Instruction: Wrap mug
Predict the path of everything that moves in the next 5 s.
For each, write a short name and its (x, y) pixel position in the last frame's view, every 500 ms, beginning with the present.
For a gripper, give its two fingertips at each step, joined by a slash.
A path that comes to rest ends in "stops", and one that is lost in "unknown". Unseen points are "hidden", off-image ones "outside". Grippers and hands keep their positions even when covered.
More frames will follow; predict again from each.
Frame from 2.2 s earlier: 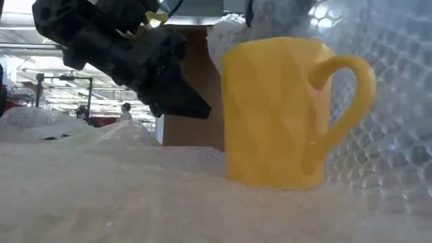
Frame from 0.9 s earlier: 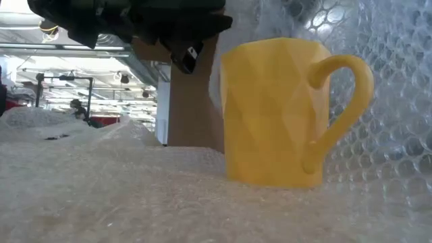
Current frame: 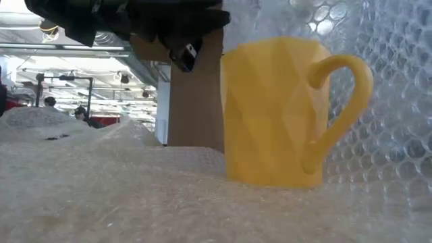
clear bubble wrap sheet: (253, 152) (255, 152) (250, 154) (245, 156) (243, 157) (243, 157) (240, 155) (272, 133) (314, 111) (315, 111) (317, 113)
left gripper: (229, 17)/(222, 1) (228, 14)/(217, 0) (196, 29)/(184, 25) (163, 43)/(151, 49) (115, 72)/(104, 63) (67, 118)/(78, 82) (62, 128)/(69, 111) (122, 88)/(117, 86) (219, 32)/(215, 24) (231, 32)/(225, 27) (250, 47)/(244, 39)
right gripper: outside outside outside (262, 32)/(277, 31) (255, 28)/(271, 25) (251, 25)/(267, 21) stops

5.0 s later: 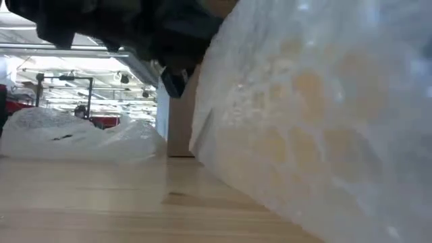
yellow mug: (287, 110) (287, 110) (287, 110) (287, 110) (287, 110) (287, 110) (287, 110) (287, 110) (286, 108) (283, 107) (277, 107)
clear bubble wrap sheet: (317, 113) (318, 114) (318, 115) (317, 114) (317, 113) (317, 112) (316, 112) (316, 111) (314, 107) (313, 101) (305, 100)
left gripper: (250, 47)/(244, 39) (189, 46)/(185, 38) (159, 78)/(158, 70) (188, 97)/(188, 89) (215, 64)/(212, 55) (243, 30)/(236, 20) (248, 30)/(241, 20) (248, 34)/(241, 25) (246, 38)/(240, 29) (244, 36)/(238, 28) (177, 26)/(171, 16)
right gripper: (251, 23)/(267, 20) (254, 26)/(269, 22) (255, 28)/(270, 24) outside outside outside outside outside (317, 3)/(334, 0) (286, 10)/(302, 9) (272, 20)/(288, 18)

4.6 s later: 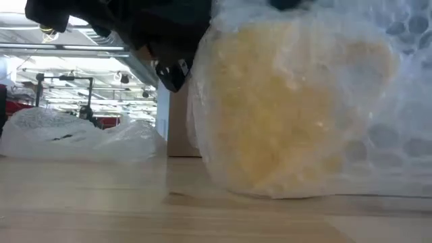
yellow mug: (282, 107) (275, 107) (309, 104) (316, 105) (302, 105) (296, 104) (286, 103) (285, 103) (277, 103) (279, 105) (279, 106)
clear bubble wrap sheet: (313, 100) (304, 100) (301, 101) (301, 101) (296, 101) (296, 100) (294, 100) (288, 100) (290, 100) stops
left gripper: (243, 36)/(238, 27) (161, 23)/(154, 14) (155, 117)/(159, 108) (226, 14)/(219, 3) (206, 0)/(196, 0) (165, 65)/(161, 55) (200, 61)/(193, 52) (224, 10)/(208, 4) (227, 12)/(215, 5) (231, 20)/(219, 13) (223, 9)/(211, 6)
right gripper: (278, 12)/(294, 11) (270, 22)/(287, 20) (283, 14)/(307, 10) (287, 15)/(311, 11) (277, 15)/(300, 11) (270, 15)/(294, 11) (260, 14)/(283, 11) (260, 14)/(283, 10) (257, 12)/(280, 8) (264, 6)/(288, 5) (256, 6)/(295, 5)

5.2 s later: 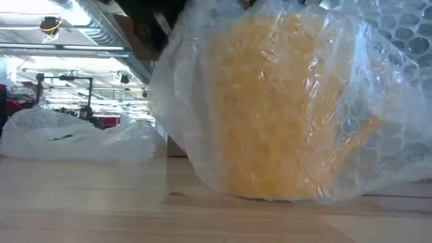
yellow mug: (279, 106) (278, 104) (285, 100) (298, 96) (316, 94) (327, 95) (332, 96) (335, 96) (327, 97) (277, 98) (216, 108)
clear bubble wrap sheet: (292, 99) (288, 100) (292, 100) (302, 98) (314, 98) (322, 98) (327, 98) (329, 98) (320, 99) (285, 100) (246, 102)
left gripper: (216, 0)/(205, 0) (130, 33)/(122, 25) (129, 82)/(125, 65) (194, 46)/(186, 35) (221, 31)/(212, 21) (236, 34)/(227, 24) (246, 35)/(238, 26) (234, 20)/(225, 15) (207, 0)/(196, 0) (186, 5)/(166, 7) (186, 32)/(138, 44)
right gripper: (248, 8)/(297, 7) (235, 20)/(285, 13) (236, 20)/(281, 12) outside outside outside outside outside outside outside (216, 32)/(236, 28)

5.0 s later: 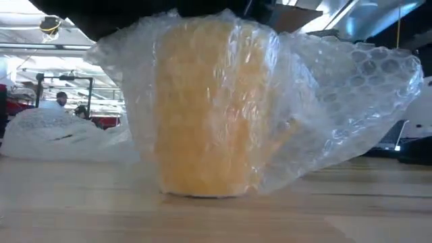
yellow mug: (216, 108) (217, 113) (222, 115) (225, 117) (228, 118) (228, 119) (225, 120) (210, 121) (190, 122) stops
clear bubble wrap sheet: (246, 102) (235, 108) (234, 110) (232, 111) (229, 113) (228, 114) (217, 115) (200, 116) (182, 115) stops
left gripper: (186, 32)/(138, 44) (178, 42)/(129, 64) (186, 35)/(141, 60) (195, 39)/(148, 59) (200, 54)/(148, 67) (195, 55)/(149, 72) (190, 61)/(146, 78) (191, 65)/(145, 79) (190, 43)/(148, 62) (175, 8)/(139, 39) (135, 7)/(102, 34)
right gripper: (216, 32)/(236, 28) (239, 33)/(256, 29) (318, 79)/(328, 74) (324, 91)/(333, 87) (294, 70)/(301, 66) (329, 94)/(336, 90) (282, 82)/(291, 78) (244, 74)/(254, 73) (215, 71)/(228, 73) (207, 64)/(222, 67) (194, 56)/(207, 55)

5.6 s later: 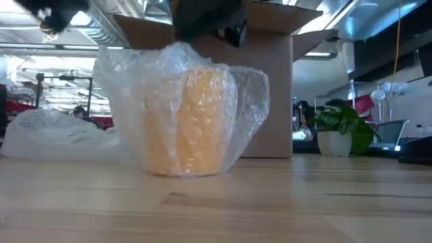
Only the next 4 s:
yellow mug: (186, 122) (186, 122) (186, 123) (182, 128) stops
clear bubble wrap sheet: (181, 111) (181, 112) (182, 114) (182, 125) (182, 131) stops
left gripper: (86, 6)/(57, 28) (84, 49)/(54, 68) (83, 81)/(51, 99) (84, 76)/(52, 98) (88, 85)/(57, 103) (96, 113)/(68, 118) (104, 128)/(81, 127) (112, 128)/(94, 127) (120, 128)/(107, 128)
right gripper: (179, 46)/(190, 41) (187, 53)/(198, 51) (193, 63)/(204, 63) (194, 81)/(202, 80) (206, 89)/(213, 88) (254, 86)/(261, 86) (295, 93)/(302, 93) (284, 105)/(290, 108) (274, 117)/(278, 122)

